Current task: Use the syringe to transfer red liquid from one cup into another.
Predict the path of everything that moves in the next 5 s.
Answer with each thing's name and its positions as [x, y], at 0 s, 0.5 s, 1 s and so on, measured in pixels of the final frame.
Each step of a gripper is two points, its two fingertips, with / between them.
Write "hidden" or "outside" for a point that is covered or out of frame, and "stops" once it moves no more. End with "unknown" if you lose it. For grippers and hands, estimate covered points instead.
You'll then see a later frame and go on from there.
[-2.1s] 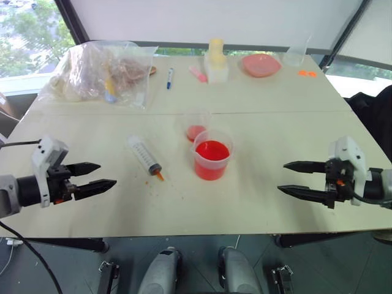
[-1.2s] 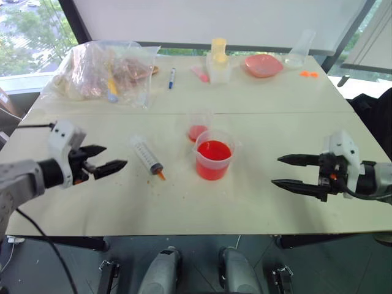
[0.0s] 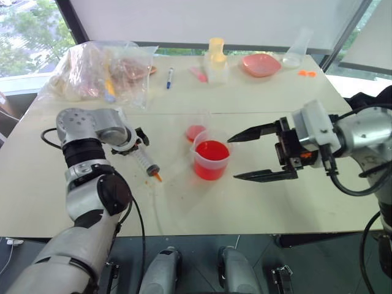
clear syringe with orange tip: [144, 158] [149, 125] [156, 82] [200, 74] [223, 97] [227, 116] [226, 120] [224, 125] [226, 121] [225, 124] [214, 64]
left gripper: [132, 141]/[148, 145] [143, 108]/[154, 110] [152, 63]/[165, 64] [200, 54]/[215, 62] [226, 79]/[239, 92] [231, 100]/[242, 113] [229, 106]/[240, 119] [228, 112]/[238, 125] [228, 110]/[238, 123] [225, 115]/[236, 128] [212, 51]/[228, 61]
right gripper: [227, 141]/[233, 176] [239, 126]/[240, 159] [254, 106]/[248, 136] [283, 60]/[265, 90] [283, 39]/[261, 71] [268, 49]/[250, 80] [254, 67]/[245, 88] [240, 86]/[240, 96] [241, 80]/[242, 88] [271, 52]/[248, 88] [319, 42]/[293, 64]

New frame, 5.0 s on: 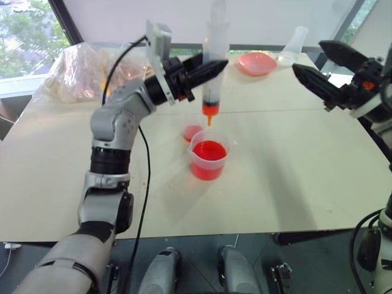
clear syringe with orange tip: [214, 64] [197, 64] [203, 83] [205, 88] [205, 88] [205, 89] [204, 90] [201, 85] [189, 65] [141, 74] [147, 155]
left gripper: [212, 51]/[228, 61] [194, 51]/[209, 61] [201, 70]/[214, 82] [205, 77]/[216, 89] [205, 76]/[216, 88] [205, 76]/[216, 87] [204, 75]/[215, 87] [199, 70]/[212, 82] [186, 49]/[200, 58] [139, 55]/[151, 59] [140, 135]/[152, 138]
right gripper: [319, 42]/[293, 64] [285, 29]/[258, 56] [248, 13]/[224, 44] [233, 22]/[215, 55] [224, 33]/[213, 57] [216, 44]/[211, 59] [209, 53]/[208, 61] [208, 50]/[204, 62] [221, 45]/[204, 73] [225, 91]/[216, 126] [204, 139]/[206, 175]

